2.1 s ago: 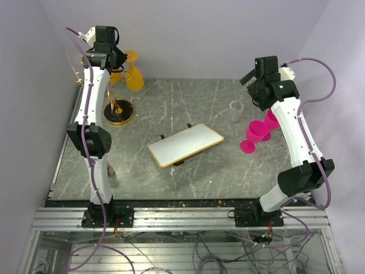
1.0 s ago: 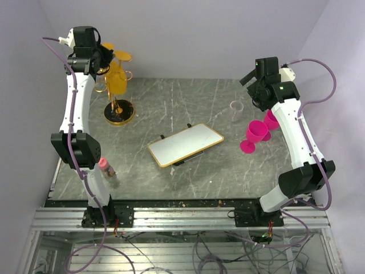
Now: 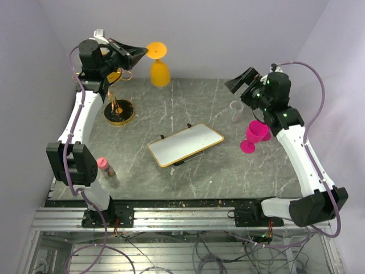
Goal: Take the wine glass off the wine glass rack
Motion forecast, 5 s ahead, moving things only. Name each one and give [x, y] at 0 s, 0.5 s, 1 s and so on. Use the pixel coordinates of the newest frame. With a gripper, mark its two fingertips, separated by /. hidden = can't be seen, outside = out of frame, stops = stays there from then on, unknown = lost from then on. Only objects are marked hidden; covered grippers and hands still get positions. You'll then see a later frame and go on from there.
orange wine glass: [159, 66] [172, 68] [186, 71] [195, 69] [207, 73] [210, 97] [208, 102] [205, 106] stops
robot's left gripper: [147, 50]/[147, 50] [166, 60]/[166, 60] [169, 61]/[169, 61] [155, 73]/[150, 59] [110, 66]/[121, 52] [81, 74]/[94, 60] [60, 75]/[73, 60] [54, 71]/[66, 55] [67, 72]/[76, 59] [72, 66]/[78, 55] [76, 59]/[78, 56]
robot's right gripper: [226, 83]/[240, 95] [210, 84]/[213, 87] [210, 79]/[208, 80] [207, 65]/[207, 65] [210, 68]/[210, 69] [208, 91]/[208, 91] [207, 97]/[208, 98] [196, 87]/[209, 96] [194, 70]/[212, 82] [199, 72]/[217, 83] [201, 73]/[219, 85]

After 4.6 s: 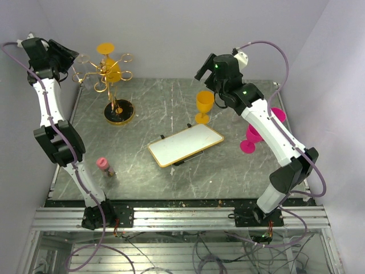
clear wine glass: [87, 73] [87, 74] [81, 77] [82, 75] [84, 72] [86, 68] [89, 60] [93, 49] [103, 32] [132, 29] [173, 53]
robot's left gripper: [73, 62]/[79, 54] [76, 58]/[77, 56] [76, 55]/[76, 55] [81, 54]/[81, 54] [81, 50]/[81, 50] [82, 50]/[82, 50] [88, 42]/[88, 42] [71, 34]/[71, 34] [54, 9]/[54, 9] [117, 17]/[117, 17] [158, 40]/[158, 40]
robot's right gripper: [199, 72]/[217, 84] [202, 72]/[220, 84] [204, 73]/[222, 85] [207, 73]/[225, 86] [207, 73]/[225, 86] [208, 74]/[225, 87] [210, 74]/[227, 87] [212, 74]/[230, 87] [194, 76]/[213, 78] [179, 71]/[188, 67] [197, 68]/[195, 66]

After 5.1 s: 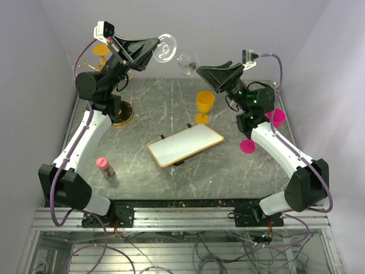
clear wine glass: [178, 56] [190, 57] [212, 52] [239, 72] [250, 92] [253, 100] stops
robot's left gripper: [159, 40]/[159, 40] [160, 42]/[158, 41] [161, 62]/[158, 52] [138, 62]/[151, 53] [127, 68]/[144, 60] [104, 66]/[119, 54] [77, 60]/[94, 48] [74, 56]/[88, 45] [86, 54]/[93, 41] [92, 53]/[98, 43] [94, 54]/[98, 45]
robot's right gripper: [198, 68]/[195, 66] [210, 74]/[210, 73] [227, 51]/[227, 52] [246, 66]/[246, 67] [251, 85]/[251, 86] [250, 96]/[250, 97] [248, 97]/[250, 99] [248, 84]/[258, 97] [254, 75]/[265, 90] [254, 78]/[264, 93] [254, 78]/[265, 94]

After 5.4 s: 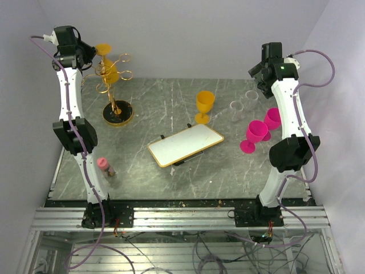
orange wine glass: [108, 65] [103, 65] [102, 64] [103, 63] [103, 63] [109, 62] [116, 59] [124, 57] [138, 51] [153, 43] [172, 48]
robot's left gripper: [97, 53]/[98, 50] [97, 48]/[97, 48] [98, 45]/[98, 45] [97, 47]/[97, 47] [99, 49]/[99, 49] [105, 46]/[105, 46] [107, 42]/[107, 42] [115, 43]/[115, 43] [125, 37]/[125, 37] [129, 32]/[129, 32] [156, 41]/[156, 41]
robot's right gripper: [254, 78]/[265, 93] [256, 78]/[266, 93] [256, 77]/[267, 93] [256, 76]/[268, 93] [258, 73]/[269, 91] [257, 73]/[268, 91] [249, 72]/[263, 88] [247, 60]/[262, 73] [243, 61]/[258, 73] [232, 62]/[246, 70] [211, 72]/[213, 74]

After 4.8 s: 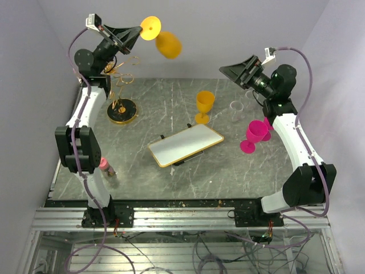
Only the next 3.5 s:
orange wine glass: [162, 39] [186, 70] [213, 111] [242, 150] [252, 167] stops
robot's left gripper: [142, 29]/[142, 29] [165, 61]/[165, 61] [173, 98]/[165, 90] [151, 111]/[160, 107] [142, 117]/[156, 113] [131, 116]/[147, 112] [130, 117]/[147, 114] [113, 111]/[132, 107]
robot's right gripper: [220, 68]/[227, 74] [211, 81]/[206, 79] [225, 103]/[224, 104] [245, 146]/[246, 146] [249, 160]/[250, 160] [242, 161]/[245, 163] [241, 146]/[259, 160] [259, 128]/[280, 138]

